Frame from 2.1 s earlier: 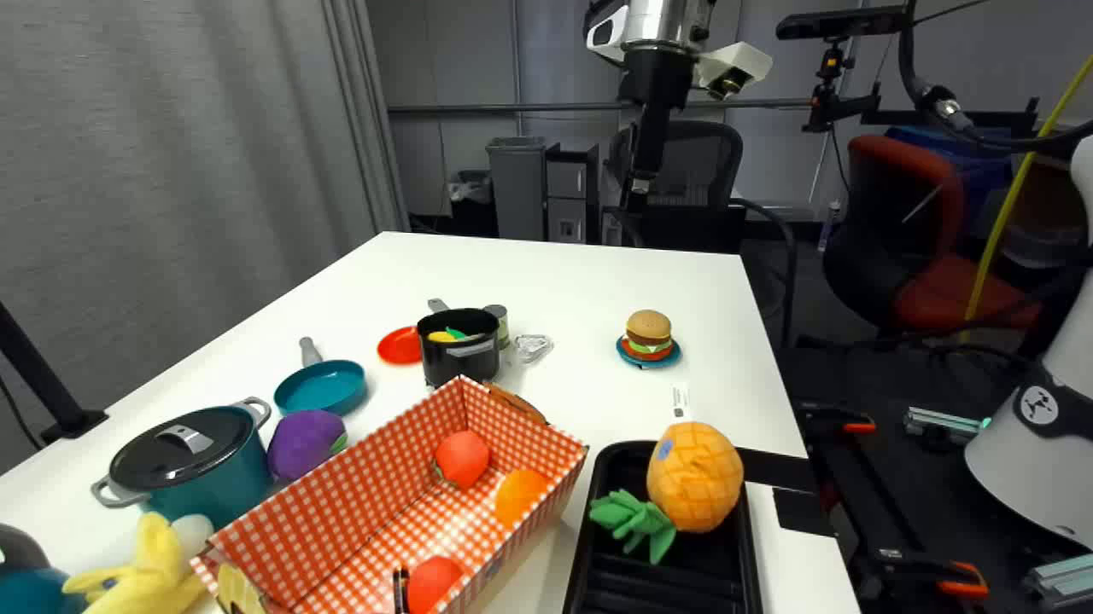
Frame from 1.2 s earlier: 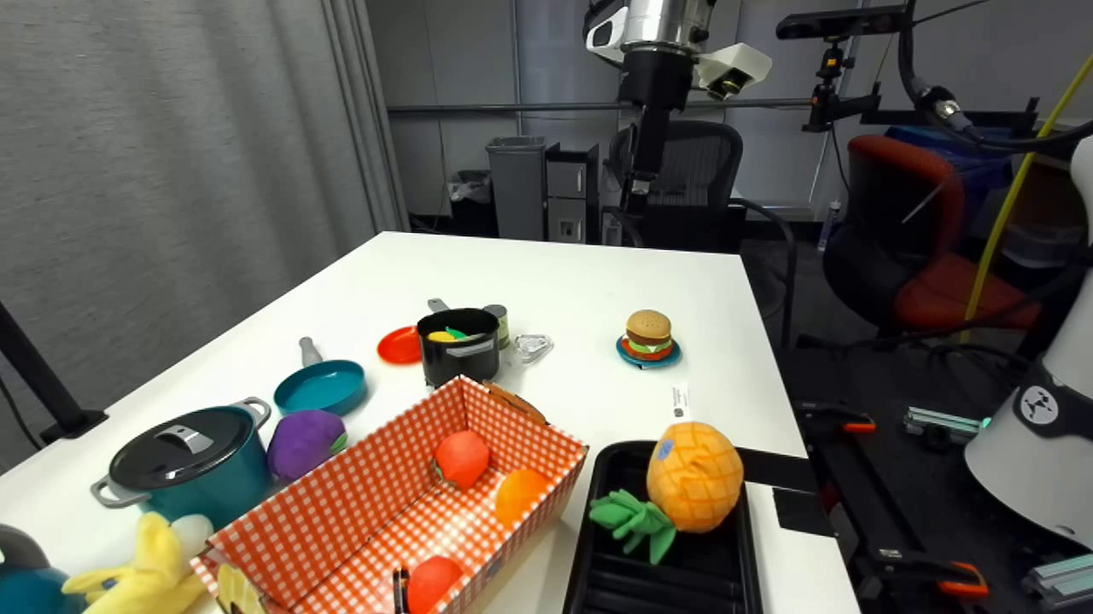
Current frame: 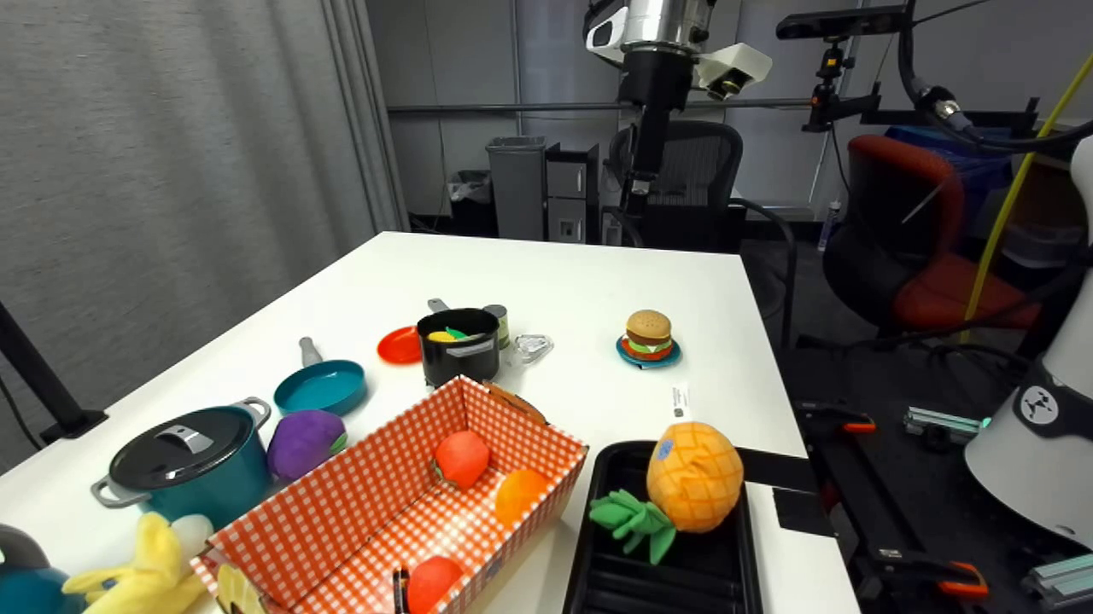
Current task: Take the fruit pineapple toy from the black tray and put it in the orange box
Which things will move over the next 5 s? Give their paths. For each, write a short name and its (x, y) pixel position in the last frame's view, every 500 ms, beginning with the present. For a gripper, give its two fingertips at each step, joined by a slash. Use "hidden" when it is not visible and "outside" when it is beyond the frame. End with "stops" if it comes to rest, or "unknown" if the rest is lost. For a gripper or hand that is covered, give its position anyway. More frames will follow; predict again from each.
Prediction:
plush pineapple toy: (676, 488) (676, 488) (676, 488) (676, 488) (676, 488) (676, 488) (676, 488) (675, 490) (671, 500) (662, 515) (654, 530)
black two-finger gripper: (634, 211)/(628, 203) (634, 211)/(628, 203) (636, 218)/(630, 208) (655, 260)/(643, 244) (691, 326)/(668, 300) (717, 364)/(681, 332) (736, 402)/(687, 364) (738, 428)/(680, 389) (750, 462)/(686, 423) (745, 474)/(675, 434) (740, 486)/(665, 446)

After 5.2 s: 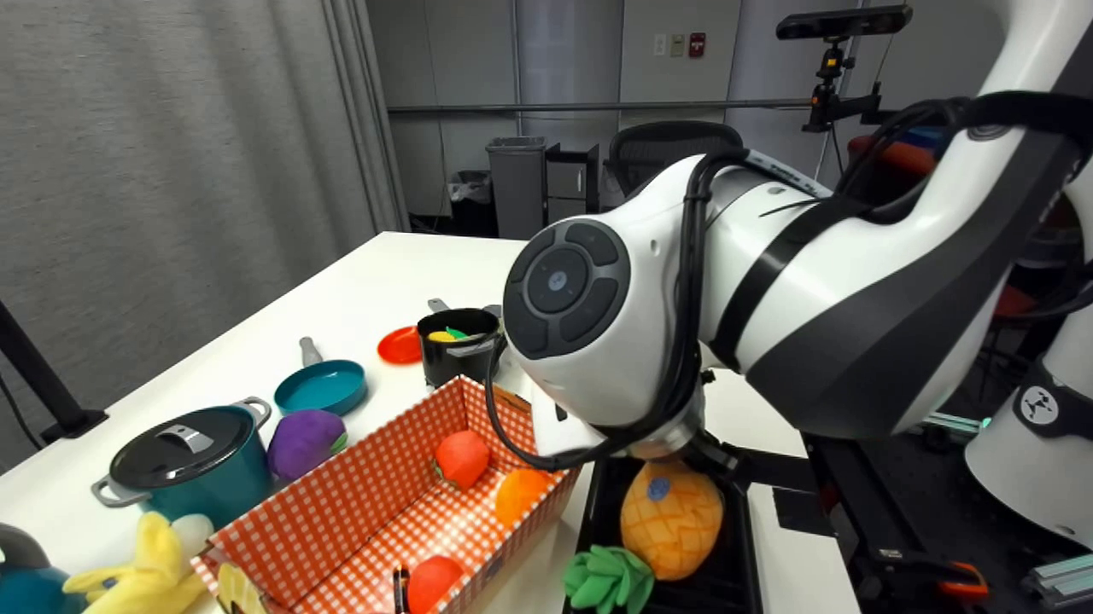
plush pineapple toy: (651, 536) (647, 541) (643, 548) (639, 563) (635, 577) (628, 581) (622, 584) (618, 585) (614, 587) (601, 604) hidden
black two-finger gripper: (738, 491)/(661, 450) (731, 496)/(654, 456) (725, 504)/(645, 464) (717, 534)/(629, 491) (709, 562)/(615, 516) (700, 570)/(613, 523) (691, 578)/(611, 529) (683, 579)/(609, 531) (679, 581)/(604, 536) (681, 612)/(598, 568) outside

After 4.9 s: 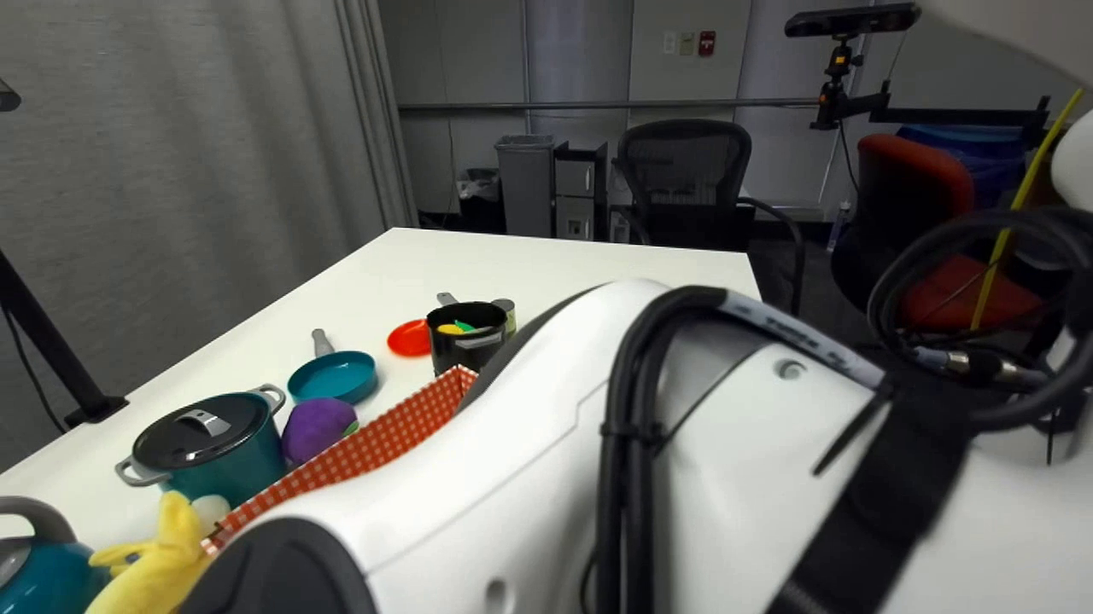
plush pineapple toy: hidden hidden hidden hidden hidden hidden (529, 406) (471, 385) (416, 358) (428, 325) (454, 318)
orange checkered box: (386, 498) (384, 493) hidden hidden hidden hidden (353, 500) (349, 496) (347, 493) (355, 483) (383, 445)
black two-finger gripper: outside outside outside outside outside outside (569, 452)/(531, 403) (508, 436)/(478, 377) (447, 416)/(427, 349) (463, 378)/(437, 318) (492, 346)/(464, 301)

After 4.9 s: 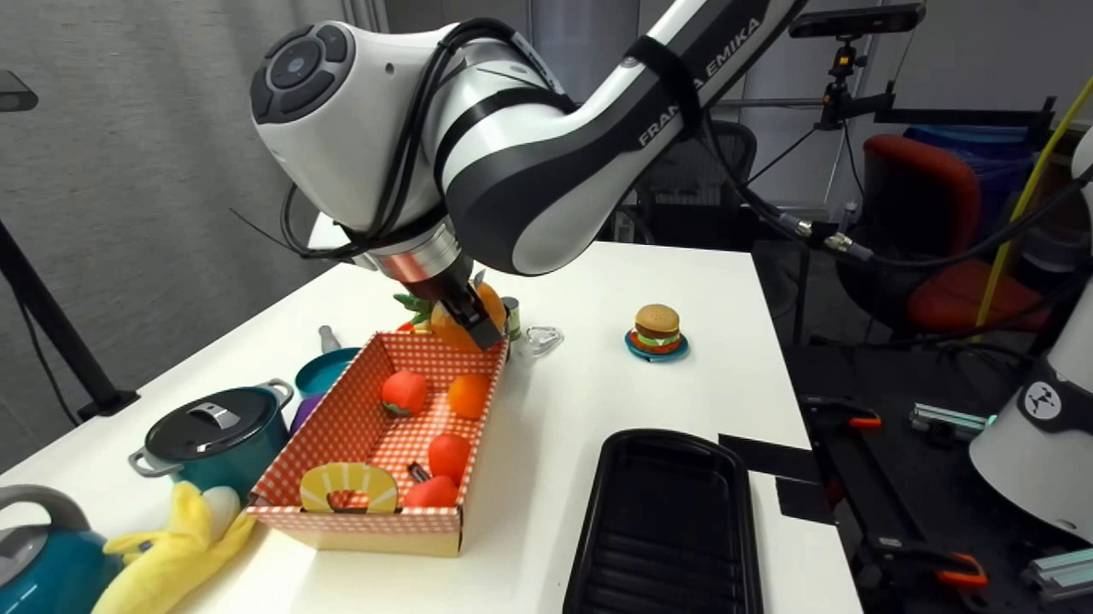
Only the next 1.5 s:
plush pineapple toy: (456, 314) (443, 344) (430, 375) (422, 396)
black two-finger gripper: (492, 345)/(465, 300) (491, 354)/(458, 307) (491, 364)/(452, 314) (490, 370)/(447, 319)

